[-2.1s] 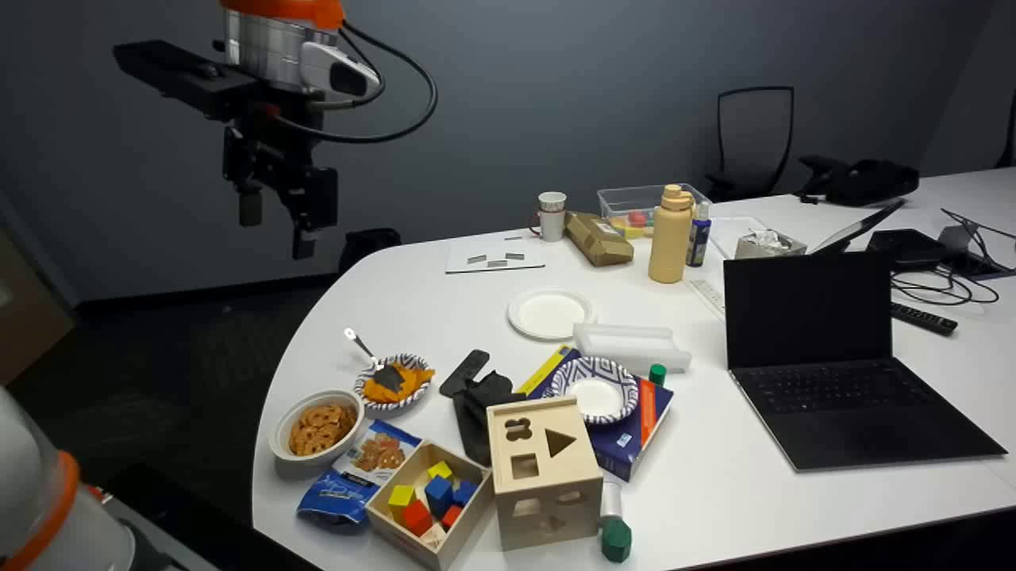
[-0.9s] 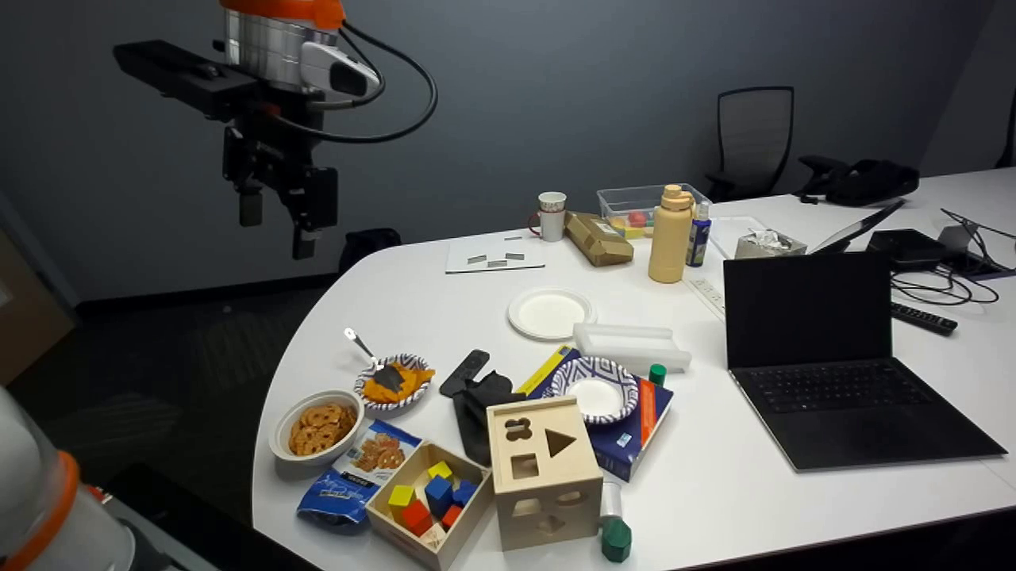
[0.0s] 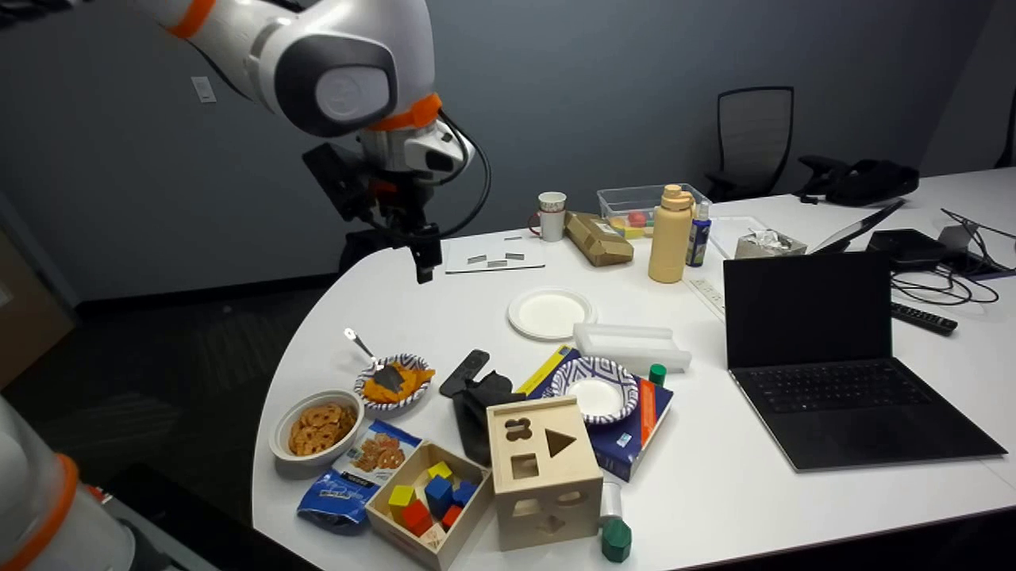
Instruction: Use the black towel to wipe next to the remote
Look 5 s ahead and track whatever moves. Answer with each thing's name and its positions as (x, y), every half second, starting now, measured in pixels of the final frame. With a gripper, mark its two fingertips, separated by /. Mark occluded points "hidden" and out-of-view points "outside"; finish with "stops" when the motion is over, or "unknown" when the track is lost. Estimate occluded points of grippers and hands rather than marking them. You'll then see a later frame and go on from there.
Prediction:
black towel: (484, 416) (484, 416) (484, 416) (484, 416) (484, 416) (482, 407) (479, 376) (490, 377) stops
gripper: (425, 280)/(400, 249) (457, 345)/(445, 310) (477, 380)/(470, 343) (489, 403)/(484, 367) (491, 411)/(490, 393) (490, 400)/(490, 399) (486, 356)/(486, 355) (498, 359)/(497, 358) (502, 349)/(502, 348) (490, 356)/(490, 355) (494, 376)/(494, 375)

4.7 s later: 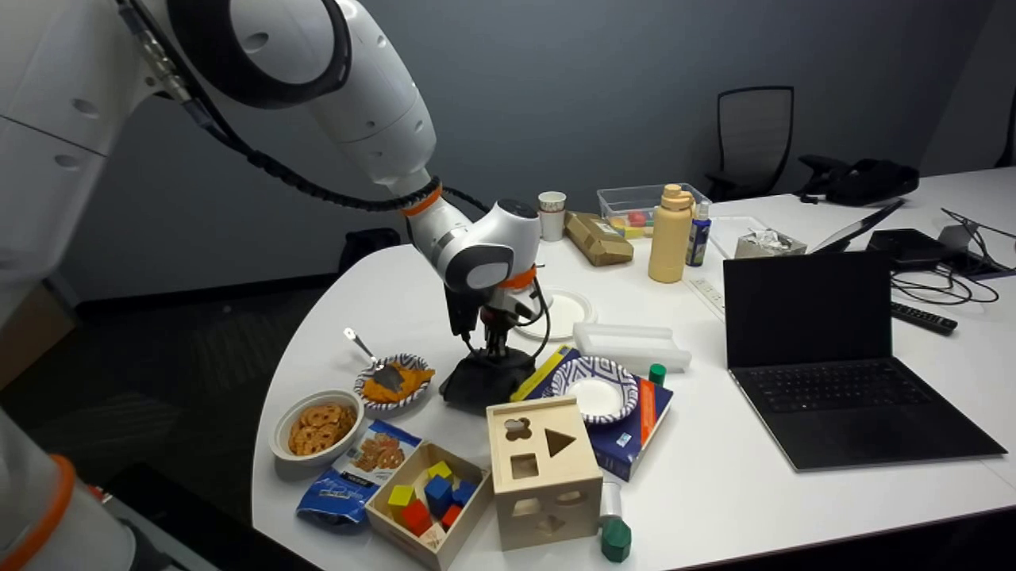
black towel: (489, 381) (492, 388) (492, 379) (488, 369) (484, 382) (483, 392) (487, 392) (484, 388) (481, 384) (473, 389) (456, 414)
gripper: (491, 366)/(491, 365) (496, 379)/(496, 378) (499, 361)/(499, 360) (492, 349)/(492, 349) (476, 367)/(475, 366) (491, 389)/(491, 388) (495, 374)/(495, 374) (492, 345)/(491, 344) (479, 353)/(479, 352) (479, 368)/(479, 367) (451, 397)/(451, 396)

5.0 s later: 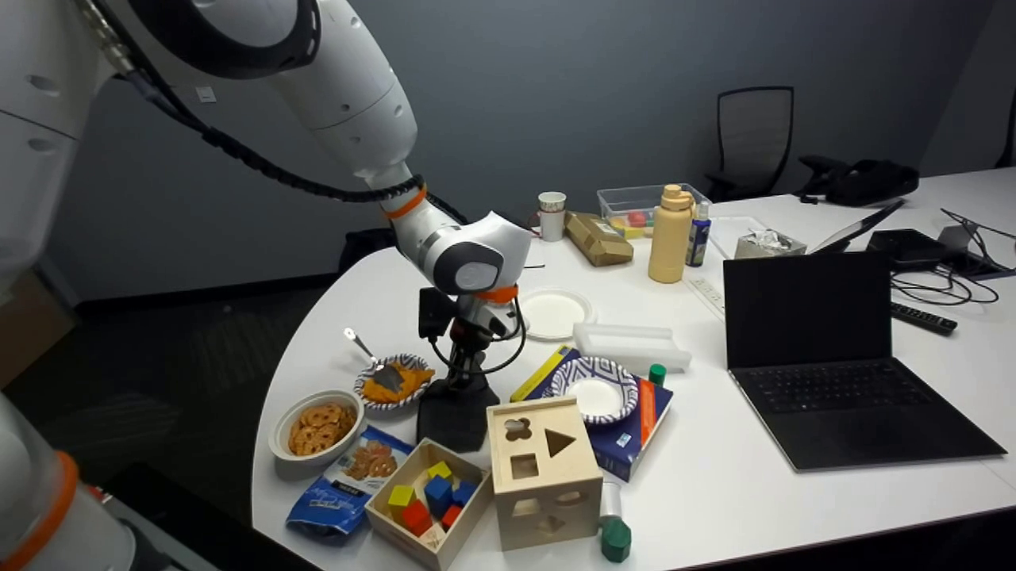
black towel: (456, 414) (464, 402) (472, 390) (481, 379) (480, 373) (481, 378) (482, 394) (477, 413) (474, 417) stops
gripper: (451, 397)/(451, 396) (444, 392)/(444, 392) (484, 365)/(483, 364) (503, 354)/(502, 353) (491, 349)/(490, 348) (488, 359)/(487, 358) (499, 380)/(498, 379) (478, 399)/(478, 398) (484, 401)/(483, 400) (485, 415)/(485, 414) (480, 415)/(481, 399)

